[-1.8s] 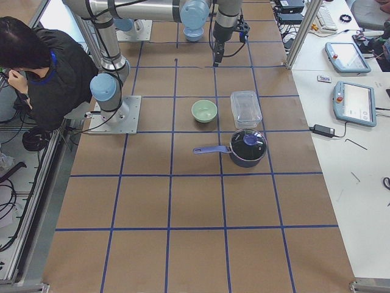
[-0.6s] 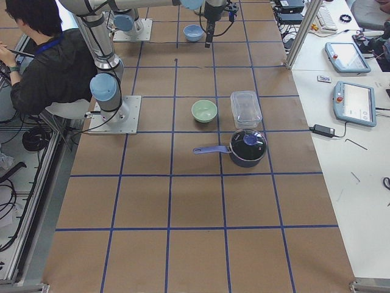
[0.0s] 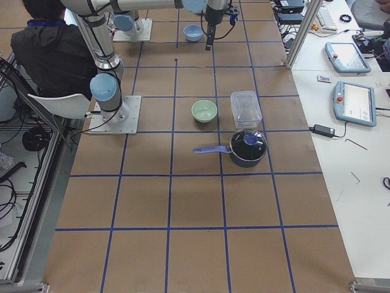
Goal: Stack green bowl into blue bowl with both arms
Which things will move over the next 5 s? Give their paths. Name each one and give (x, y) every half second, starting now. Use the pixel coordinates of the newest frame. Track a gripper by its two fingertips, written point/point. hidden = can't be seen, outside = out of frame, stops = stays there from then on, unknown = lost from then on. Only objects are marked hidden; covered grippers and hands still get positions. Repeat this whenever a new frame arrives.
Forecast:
blue bowl: (193, 33) (193, 33) (193, 33) (193, 33) (193, 33) hidden hidden hidden (211, 53) (215, 61) (215, 61)
robot's left gripper: outside outside outside/(201, 5) (196, 16)/(196, 23) (194, 22)/(193, 29) (195, 28)/(194, 28) (201, 29)/(201, 29) (205, 42)/(206, 42) (210, 49)/(210, 50) (210, 49)/(211, 51) (216, 25)/(218, 30)
robot's right gripper: (209, 38)/(208, 50) (209, 37)/(208, 49) (209, 37)/(208, 49) (209, 36)/(208, 48) (207, 41)/(205, 53) (213, 66)/(208, 80) (216, 95)/(211, 109) (210, 107)/(206, 120) (207, 112)/(202, 125) (205, 116)/(202, 126) (203, 121)/(202, 122)

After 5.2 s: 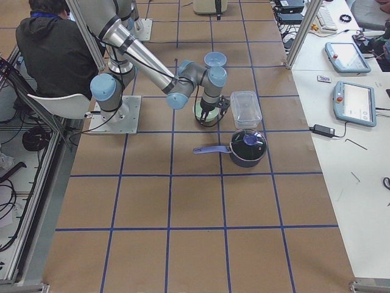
green bowl: (207, 112) (213, 94) (219, 77) (218, 66) (216, 60) stops
robot's left gripper: (217, 12)/(218, 19) outside outside stops
robot's right gripper: (203, 120)/(203, 121) (210, 107)/(210, 108) (216, 87)/(215, 87) (213, 70)/(213, 71) (213, 64)/(212, 65) (211, 62)/(211, 63) (213, 62)/(213, 63) (214, 62)/(213, 63) (223, 56)/(219, 68) (220, 57)/(216, 70) (208, 55)/(204, 66)

